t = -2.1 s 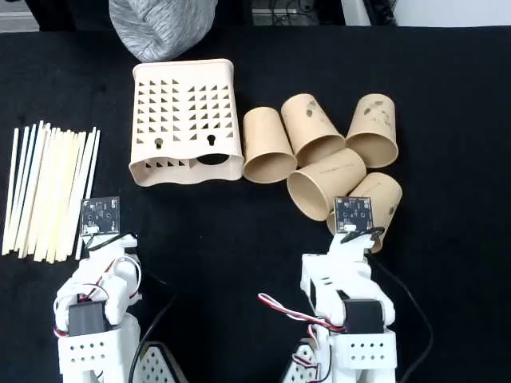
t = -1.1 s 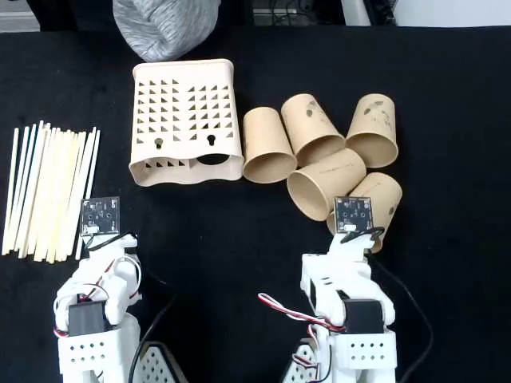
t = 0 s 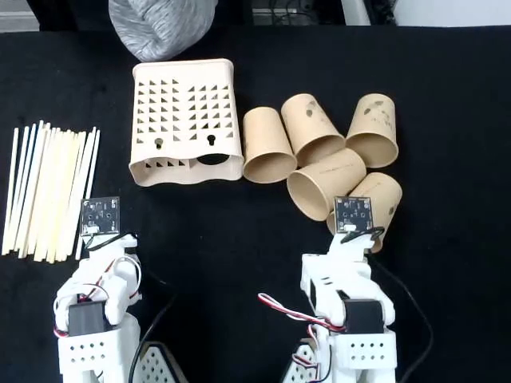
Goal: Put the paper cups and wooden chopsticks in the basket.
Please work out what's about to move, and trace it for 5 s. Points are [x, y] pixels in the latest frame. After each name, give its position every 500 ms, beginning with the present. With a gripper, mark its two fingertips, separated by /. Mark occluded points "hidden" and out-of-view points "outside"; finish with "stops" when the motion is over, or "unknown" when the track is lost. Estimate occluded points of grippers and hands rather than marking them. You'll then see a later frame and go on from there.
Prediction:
beige plastic basket: [186, 122] [186, 122] [186, 122] [186, 122] [186, 122] [186, 122] [186, 122] [186, 121] [192, 128] [194, 147] [187, 170]
left gripper: [104, 227]/[113, 227] [104, 227]/[113, 227] [104, 225]/[113, 225] [104, 198]/[139, 201] [97, 176]/[131, 175] [99, 176]/[137, 178] [109, 161]/[143, 164] [119, 147]/[149, 151] [130, 147]/[146, 150] [132, 162]/[143, 163] [122, 176]/[135, 175]

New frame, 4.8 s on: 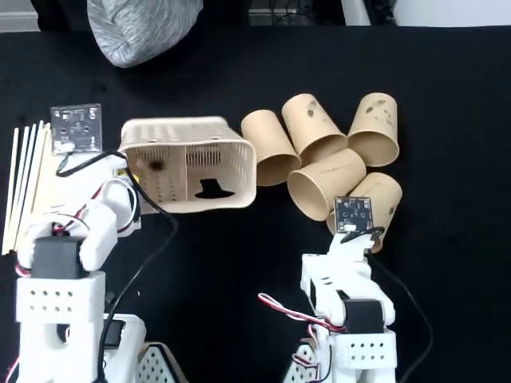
beige plastic basket: [188, 164] [184, 178] [175, 178] [169, 179] stops
brown paper cup: [326, 184] [326, 184] [326, 184] [326, 184] [326, 184] [327, 183] [328, 182] [329, 181] [320, 171] [271, 144] [211, 118]
brown paper cup: [366, 212] [366, 212] [366, 212] [366, 212] [366, 212] [367, 212] [368, 212] [373, 215] hidden hidden [402, 232]
left gripper: [125, 177]/[137, 177] [119, 175]/[132, 171] [101, 164]/[135, 159] [79, 173]/[120, 167] [52, 209]/[77, 203] [45, 218]/[66, 212] [44, 220]/[62, 215] [51, 226]/[65, 222] [57, 232]/[68, 229] [62, 234]/[73, 231] [68, 235]/[78, 232]
right gripper: [343, 225]/[353, 225] [343, 225]/[353, 225] [343, 225]/[353, 225] [338, 223]/[354, 217] [326, 218]/[356, 198] [319, 205]/[349, 185] [314, 191]/[339, 172] [323, 179]/[338, 169] [332, 164]/[341, 158] [291, 133]/[301, 127] [234, 107]/[244, 100]

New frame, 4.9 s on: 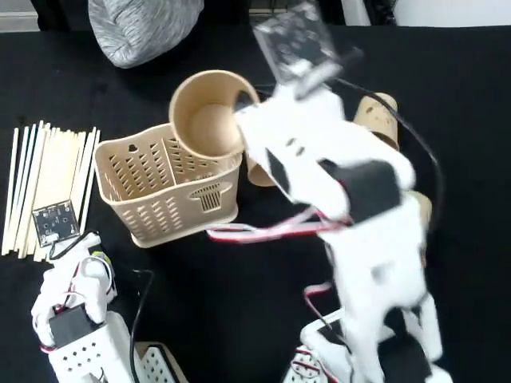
brown paper cup: [214, 116] [197, 127] [198, 146] [198, 153] stops
brown paper cup: [270, 148] [270, 148] [270, 148] [270, 148] [270, 148] [270, 148] [269, 149] [268, 153] [274, 145] [280, 137] [267, 134]
right gripper: [237, 104]/[247, 97] [224, 120]/[232, 113] [224, 127]/[244, 113] [251, 139]/[279, 120] [274, 152]/[302, 124] [278, 153]/[304, 122] [281, 148]/[303, 124] [289, 151]/[299, 143] [294, 145]/[303, 138] [299, 139]/[308, 131] [291, 132]/[301, 124]

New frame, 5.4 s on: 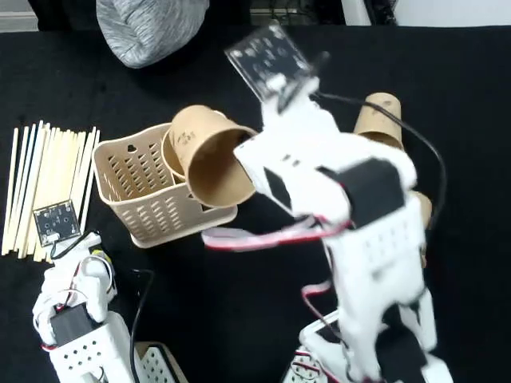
brown paper cup: [216, 156] [209, 142] [210, 150] [196, 142] [196, 148] stops
brown paper cup: hidden hidden hidden hidden hidden [313, 139] [314, 141] [317, 147] [319, 154] [308, 148] [245, 149]
right gripper: [237, 141]/[247, 133] [230, 132]/[239, 125] [231, 141]/[241, 133] [229, 138]/[246, 126] [272, 136]/[296, 119] [327, 144]/[354, 123] [328, 151]/[352, 130] [335, 151]/[353, 136] [341, 151]/[354, 142] [332, 138]/[342, 132] [273, 128]/[283, 121]

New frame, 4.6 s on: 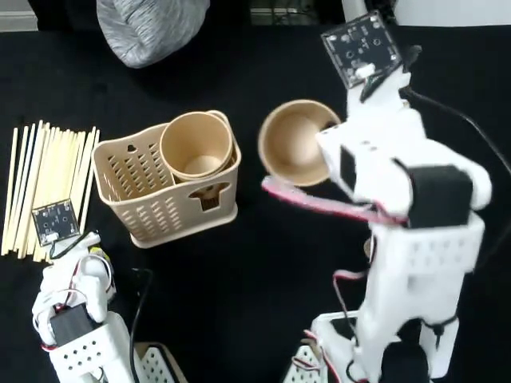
brown paper cup: [301, 143] [231, 150] [209, 142] [193, 137] [195, 144] [196, 146] [198, 149] [196, 146] stops
right gripper: [326, 132]/[335, 125] [259, 128]/[270, 120] [238, 128]/[248, 120] [217, 125]/[229, 118] [204, 122]/[221, 114] [201, 150]/[211, 141] [203, 169]/[213, 161] [202, 160]/[212, 151] [288, 153]/[311, 133] [361, 153]/[393, 125] [378, 145]/[410, 120]

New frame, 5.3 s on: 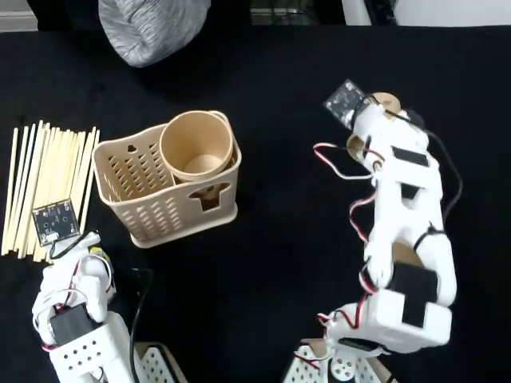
brown paper cup: [377, 130] [360, 131] [359, 139] [306, 124] [243, 117] [211, 127] [202, 133] [195, 142] stops
right gripper: [382, 134]/[412, 111] [378, 128]/[388, 122] [382, 132]/[391, 128] [330, 111]/[339, 105] [264, 98]/[273, 91] [230, 111]/[239, 104] [218, 125]/[233, 116] [207, 137]/[227, 123] [200, 146]/[213, 135] [218, 152]/[231, 140] [252, 157]/[269, 142]

